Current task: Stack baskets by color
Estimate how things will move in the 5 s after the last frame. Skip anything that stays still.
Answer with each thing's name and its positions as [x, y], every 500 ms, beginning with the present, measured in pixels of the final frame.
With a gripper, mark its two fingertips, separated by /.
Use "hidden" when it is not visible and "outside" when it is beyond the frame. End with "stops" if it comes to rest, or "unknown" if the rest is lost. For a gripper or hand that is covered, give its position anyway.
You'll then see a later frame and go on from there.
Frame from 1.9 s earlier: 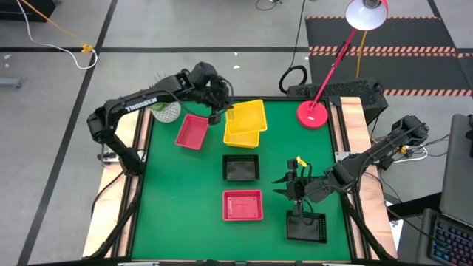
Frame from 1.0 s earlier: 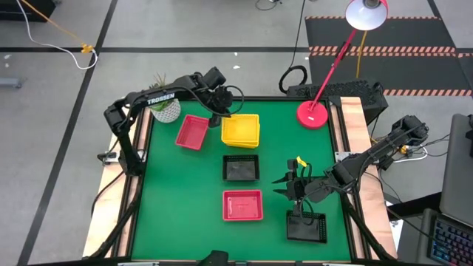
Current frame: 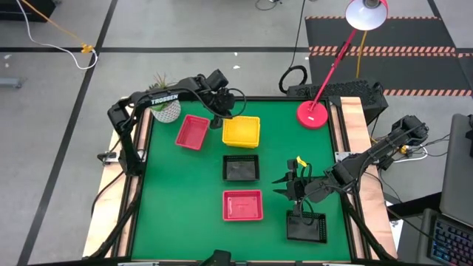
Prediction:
robot's left gripper: [231, 118]/[231, 119] [232, 120]/[232, 121] [233, 117]/[232, 121] [234, 116]/[234, 121] [228, 117]/[228, 121] [211, 135]/[211, 136] [205, 150]/[205, 152] [206, 156]/[206, 158] [207, 157]/[207, 159] [208, 159]/[208, 160] [210, 162]/[210, 163]
robot's right gripper: [273, 189]/[272, 183] [273, 189]/[272, 183] [273, 189]/[272, 183] [273, 189]/[272, 182] [273, 189]/[272, 182] [273, 190]/[273, 183] [283, 189]/[283, 183] [307, 199]/[308, 193] [322, 217]/[323, 211] [319, 219]/[319, 213] [314, 216]/[313, 210]

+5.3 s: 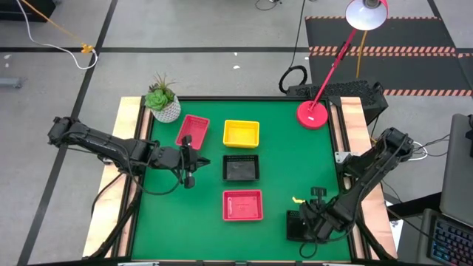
black plastic basket: [307, 227] [307, 227] [306, 224] [304, 218] [302, 213] [301, 199] [295, 187] [273, 170] [253, 162] [243, 161] [239, 163]
robot's right gripper: [310, 217]/[310, 210] [312, 216]/[311, 210] [312, 214]/[312, 213] [311, 212]/[311, 212] [309, 204]/[309, 204] [309, 187]/[309, 187] [305, 175]/[305, 175] [282, 160]/[282, 160] [259, 148]/[259, 148] [247, 148]/[247, 147] [243, 149]/[243, 149]

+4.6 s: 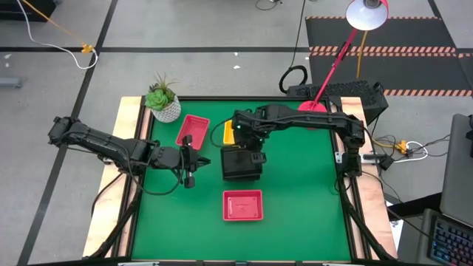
robot's left gripper: [210, 161]/[211, 163] [210, 161]/[211, 163] [210, 161]/[211, 163] [210, 161]/[211, 163] [210, 161]/[211, 163] [210, 161]/[211, 163] [210, 161]/[211, 163] [210, 161]/[211, 162] [210, 160]/[210, 162] [207, 153]/[208, 154] [197, 148]/[198, 149]
robot's right gripper: [246, 148]/[246, 148] [244, 150]/[244, 149] [247, 154]/[247, 153] [245, 155]/[244, 154] [245, 158]/[245, 153] [245, 159]/[245, 152] [248, 160]/[248, 154] [267, 162]/[268, 154] [282, 170]/[284, 162] [280, 180]/[282, 172] [276, 180]/[277, 172]

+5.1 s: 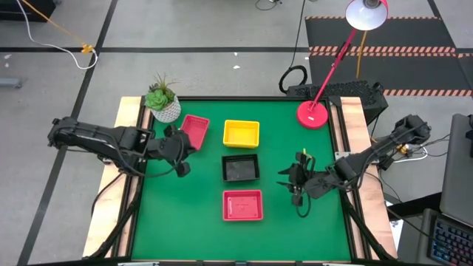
robot's left gripper: [196, 149]/[197, 150] [190, 140]/[190, 141] [186, 125]/[187, 126] [184, 117]/[185, 118] [181, 124]/[184, 126] [180, 127]/[184, 129] [180, 129]/[184, 131] [180, 131]/[184, 132] [182, 131]/[182, 132] stops

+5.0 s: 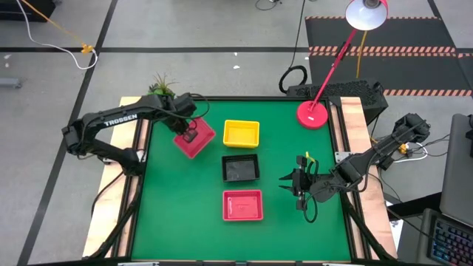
pink plastic basket: [194, 137] [202, 143] [212, 154] [223, 171] [231, 185] [237, 192] [243, 200] [243, 203] stops
robot's left gripper: [185, 130]/[185, 130] [193, 133]/[193, 133] [201, 141]/[201, 141] [210, 156]/[210, 157] [228, 172]/[228, 172] [237, 183]/[237, 183] [239, 188]/[239, 188] [239, 190]/[239, 190] [239, 193]/[239, 193] [239, 193]/[239, 194] [240, 188]/[240, 193]
robot's right gripper: [279, 185]/[279, 179] [279, 185]/[279, 179] [279, 185]/[279, 179] [284, 194]/[284, 189] [288, 197]/[288, 194] [292, 200]/[291, 197] stops

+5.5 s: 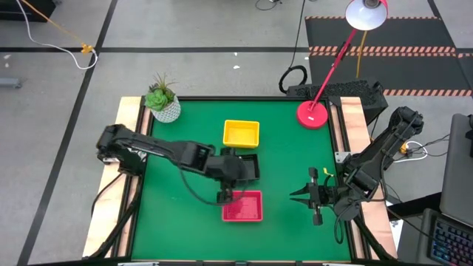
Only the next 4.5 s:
robot's left gripper: [241, 178]/[241, 183] [230, 171]/[230, 171] [212, 159]/[212, 159] [205, 158]/[205, 158] [203, 155]/[203, 156] [202, 156]/[202, 156] [196, 157]/[196, 157] stops
robot's right gripper: [291, 198]/[291, 195] [292, 191]/[292, 191] [299, 177]/[299, 177] [298, 178]/[298, 178] [295, 176]/[295, 176] [293, 175]/[293, 175] [292, 173]/[292, 173] [293, 171]/[293, 171] [298, 166]/[298, 166] [299, 165]/[299, 165]

